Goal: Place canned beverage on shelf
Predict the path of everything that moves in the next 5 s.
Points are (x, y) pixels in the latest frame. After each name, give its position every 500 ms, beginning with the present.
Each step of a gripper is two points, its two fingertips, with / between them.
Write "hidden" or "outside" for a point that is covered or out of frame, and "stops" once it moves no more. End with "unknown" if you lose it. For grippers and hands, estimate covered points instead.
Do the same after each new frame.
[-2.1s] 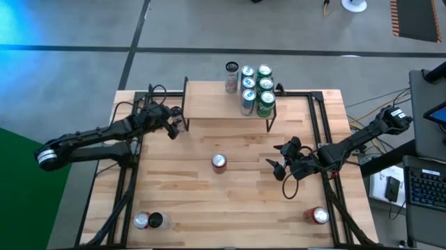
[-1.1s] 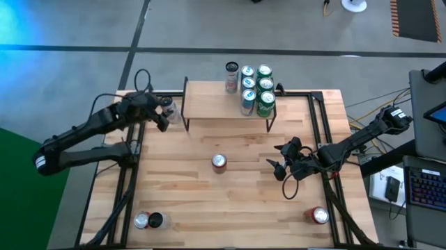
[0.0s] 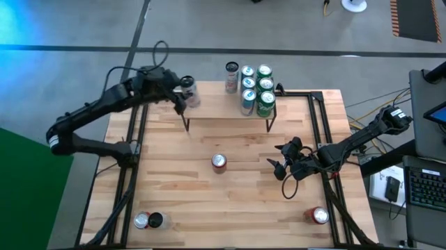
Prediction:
silver can with black top: (190, 92) (215, 97) (229, 91) (231, 92) (229, 92) (228, 92) (228, 92) (231, 92) stops
robot's left gripper: (186, 83)/(192, 93) (210, 87)/(216, 97) (225, 82)/(230, 92) (228, 82)/(233, 92) (226, 81)/(233, 94) (217, 77)/(224, 91) (212, 91)/(219, 100) (220, 94)/(224, 99) (209, 93)/(214, 97) (198, 131)/(201, 138) (186, 170)/(188, 177)
robot's right gripper: (267, 159)/(274, 147) (267, 159)/(274, 148) (267, 159)/(274, 148) (267, 159)/(274, 148) (267, 159)/(274, 148) (267, 159)/(274, 148) (267, 159)/(274, 148) (267, 159)/(274, 147) (267, 157)/(275, 146) (264, 157)/(271, 144) (259, 163)/(264, 148)

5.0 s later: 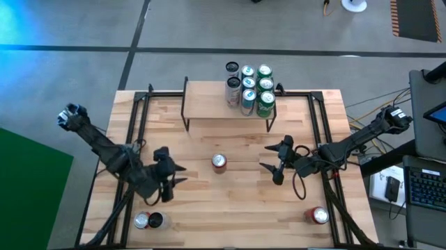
silver can with black top: (160, 221) (160, 221) hidden hidden hidden hidden (193, 212) (201, 207) (207, 201) (206, 201) (210, 192)
robot's left gripper: (186, 170)/(188, 177) (173, 177)/(180, 187) (164, 201)/(174, 212) (149, 215)/(166, 229) (148, 214)/(164, 227) (156, 214)/(165, 223) (180, 201)/(181, 215) (195, 198)/(192, 213) (202, 192)/(199, 206) (204, 191)/(201, 207) (198, 178)/(202, 197)
robot's right gripper: (259, 163)/(264, 148) (258, 163)/(263, 149) (256, 163)/(261, 149) (250, 164)/(255, 149) (249, 166)/(253, 152) (249, 167)/(253, 152) (240, 176)/(242, 160) (226, 200)/(221, 183) (210, 208)/(206, 191) (209, 207)/(206, 195) (205, 197)/(204, 184)

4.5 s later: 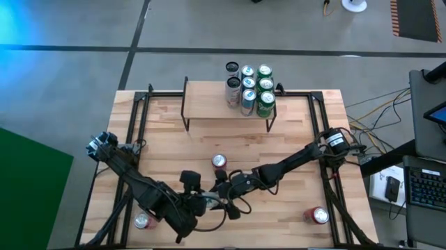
silver can with black top: (206, 201) (210, 192) (214, 184) (220, 183) (225, 188) (226, 186) (220, 168) (216, 140) (223, 118) (227, 110) (231, 105)
robot's left gripper: (204, 191)/(201, 207) (198, 178)/(202, 197) (193, 175)/(203, 192) (212, 172)/(220, 190) (224, 178)/(229, 194) (227, 175)/(231, 192) (221, 165)/(227, 179) (215, 128)/(221, 141) (220, 106)/(224, 117) (232, 100)/(237, 111) (231, 95)/(236, 105)
robot's right gripper: (209, 207)/(206, 195) (205, 197)/(204, 184) (209, 191)/(208, 178) (211, 190)/(211, 176) (215, 195)/(212, 180) (214, 194)/(211, 179) (214, 181)/(215, 163) (248, 174)/(249, 157) (259, 163)/(262, 149) (263, 157)/(267, 142) (268, 152)/(273, 137)

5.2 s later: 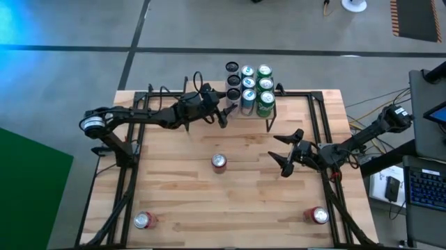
red soda can: (219, 164) (219, 164) (219, 164) (219, 164) (219, 164) (219, 164) (218, 163) (214, 148) (208, 114) (210, 95) (210, 83)
robot's left gripper: (231, 93)/(237, 104) (228, 90)/(236, 104) (213, 102)/(219, 117) (206, 146)/(208, 162) (210, 152)/(212, 168) (216, 152)/(219, 170) (222, 153)/(226, 169) (219, 142)/(223, 155) (208, 103)/(214, 116) (211, 80)/(218, 92) (210, 74)/(216, 84)

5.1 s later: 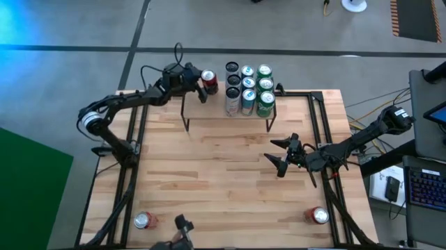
robot's left gripper: (211, 73)/(217, 84) (216, 73)/(222, 84) (205, 65)/(212, 78) (194, 104)/(198, 119) (196, 134)/(198, 153) (207, 139)/(211, 158) (224, 148)/(227, 167) (223, 152)/(225, 169) (223, 156)/(224, 172) stops
robot's right gripper: (264, 154)/(270, 142) (264, 153)/(270, 142) (264, 154)/(269, 143) (262, 163)/(265, 150) (269, 161)/(275, 150) (279, 190)/(287, 177) (297, 207)/(306, 193) (309, 227)/(318, 212) (312, 223)/(320, 206) (315, 221)/(322, 203) (318, 219)/(330, 203)

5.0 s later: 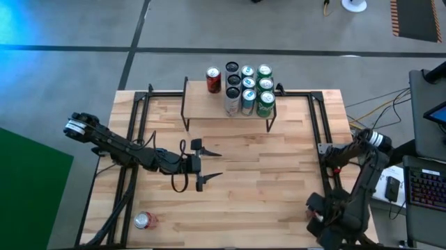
red soda can: (318, 213) hidden hidden hidden hidden hidden hidden (250, 183) stops
robot's left gripper: (222, 156)/(223, 172) (222, 157)/(223, 172) (221, 156)/(222, 172) (216, 160)/(217, 175) (201, 152)/(204, 166) (201, 156)/(203, 171) (208, 162)/(209, 176) (209, 166)/(209, 181) (210, 166)/(211, 181) (214, 167)/(215, 182) (219, 170)/(220, 185)
robot's right gripper: (318, 219)/(330, 203) (314, 219)/(327, 205) (307, 218)/(320, 214) (273, 196)/(287, 195) (260, 188)/(274, 186) (245, 183)/(260, 181) (245, 182)/(260, 176) (243, 184)/(258, 177) (261, 183)/(275, 173) (271, 182)/(285, 174) (260, 191)/(268, 183)

